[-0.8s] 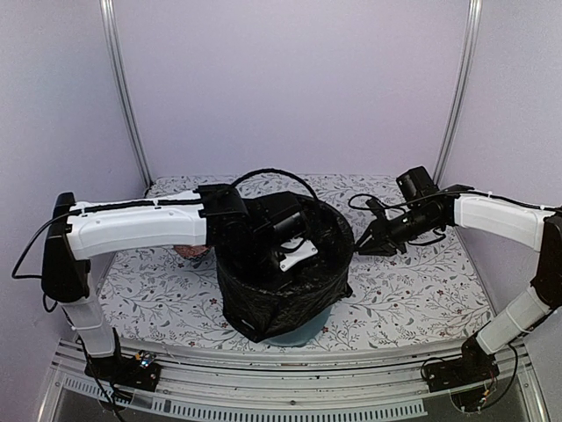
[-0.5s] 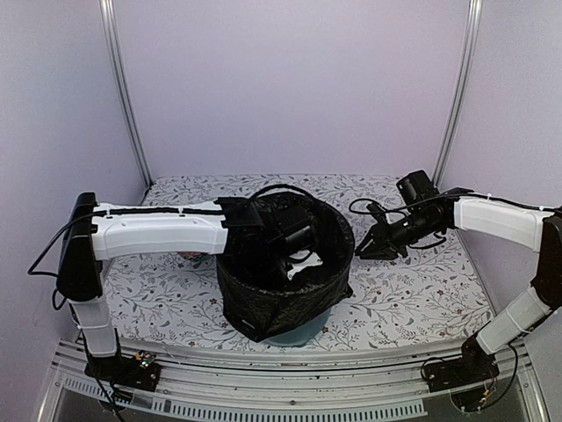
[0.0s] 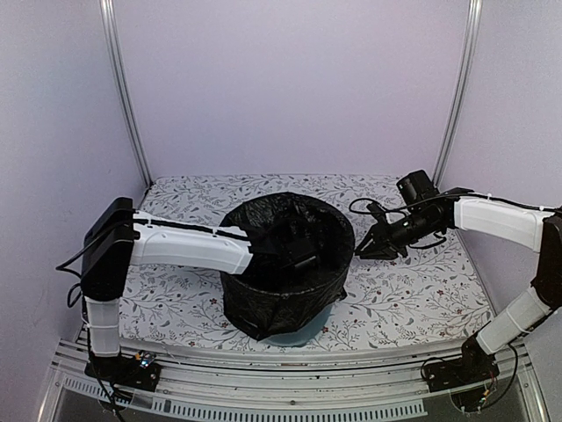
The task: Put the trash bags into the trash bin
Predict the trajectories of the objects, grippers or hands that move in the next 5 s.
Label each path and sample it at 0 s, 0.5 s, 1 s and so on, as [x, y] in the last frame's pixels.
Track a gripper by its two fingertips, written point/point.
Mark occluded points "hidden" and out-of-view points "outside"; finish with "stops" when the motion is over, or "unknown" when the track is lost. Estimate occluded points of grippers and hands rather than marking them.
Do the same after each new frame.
black trash bag: [286, 264] [286, 264] [286, 264] [285, 264] [284, 264] [284, 264] [284, 264] [284, 264] [284, 264] [308, 246] [338, 213]
blue trash bin: [286, 270] [286, 270] [286, 270] [286, 270] [286, 270] [286, 270] [286, 270] [286, 270] [286, 270] [310, 255] [339, 228]
robot's left gripper: [285, 324]/[285, 324] [286, 330]/[286, 330] [287, 329]/[287, 329] [290, 311]/[290, 311] [286, 302]/[286, 302] [291, 273]/[291, 273] [252, 187]/[267, 196] [218, 216]/[235, 222] [218, 278]/[226, 295] [247, 266]/[261, 284] [274, 217]/[294, 228]
robot's right gripper: [357, 253]/[362, 256] [358, 254]/[363, 257] [358, 253]/[363, 256] [357, 253]/[362, 256] [356, 249]/[360, 252] [361, 195]/[367, 202] [348, 201]/[354, 207] [341, 206]/[347, 212] [340, 212]/[346, 217] [368, 193]/[378, 202] [397, 197]/[409, 205]

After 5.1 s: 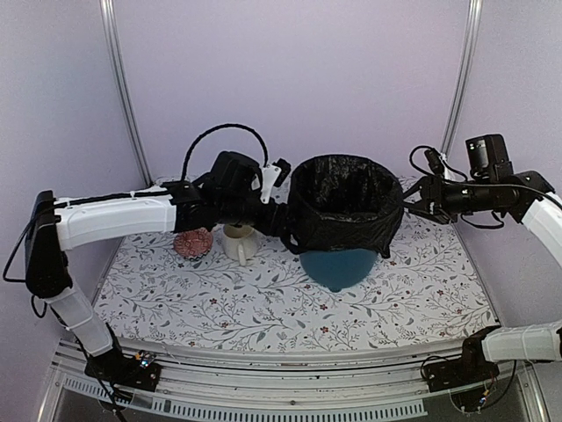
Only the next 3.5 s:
black trash bag: [342, 206] [345, 202] [338, 197] [325, 187] [335, 196] stops
blue trash bin: [343, 222] [345, 217] [337, 213] [325, 205] [334, 211] stops
robot's left gripper: [277, 209]/[296, 219] [255, 204]/[276, 214] [240, 193]/[262, 202] [233, 192]/[256, 199] [226, 198]/[248, 202] [256, 209]/[271, 206] [280, 233]/[291, 230] [270, 230]/[283, 225]
robot's right gripper: [398, 201]/[410, 209] [401, 229]/[412, 235] [371, 217]/[381, 222] [361, 209]/[370, 213] [377, 228]/[387, 232] [390, 234]/[398, 238] [372, 242]/[380, 248] [377, 239]/[385, 245]

